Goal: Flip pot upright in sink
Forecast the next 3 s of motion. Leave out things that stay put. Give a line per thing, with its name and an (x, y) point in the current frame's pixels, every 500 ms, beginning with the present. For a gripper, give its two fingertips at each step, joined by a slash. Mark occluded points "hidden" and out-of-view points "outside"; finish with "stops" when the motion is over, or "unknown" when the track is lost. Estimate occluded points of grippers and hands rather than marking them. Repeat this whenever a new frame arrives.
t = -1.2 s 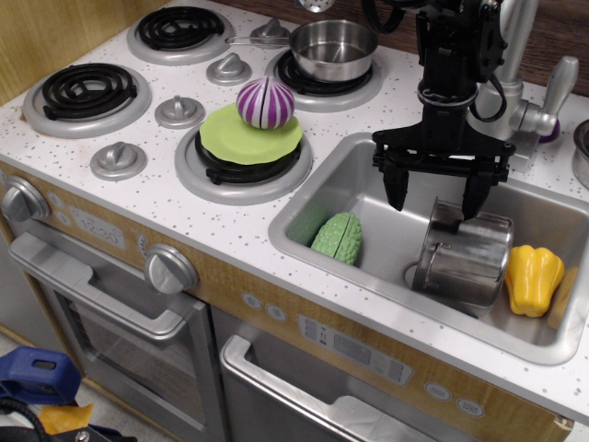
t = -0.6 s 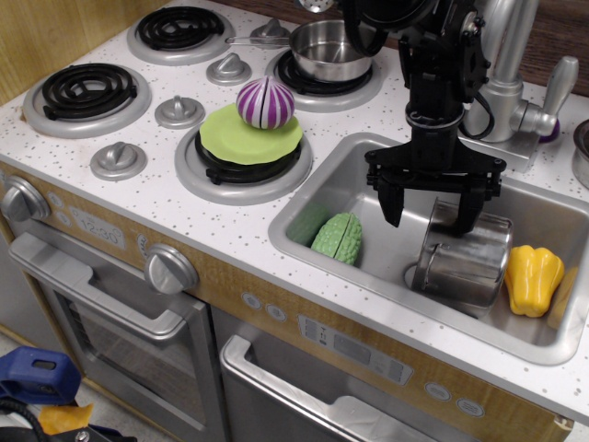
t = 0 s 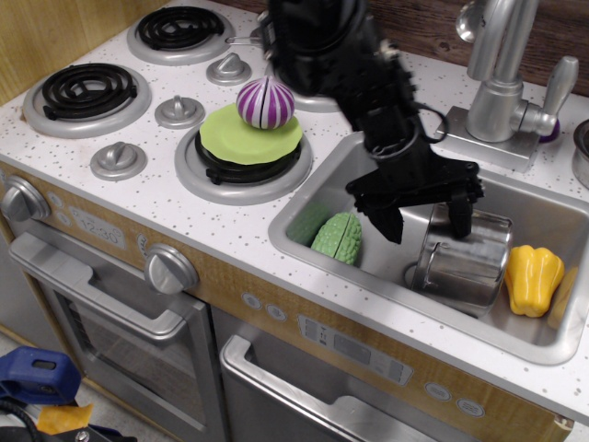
steel pot: (464, 258) (464, 258) (464, 258) (464, 258) (464, 258) (459, 258) (433, 253)
black gripper: (398, 243)/(461, 236) (417, 244)/(479, 227) (430, 242)/(484, 218) (444, 238)/(487, 218) (460, 234)/(488, 223) (471, 231)/(486, 228) (461, 238)/(475, 236)

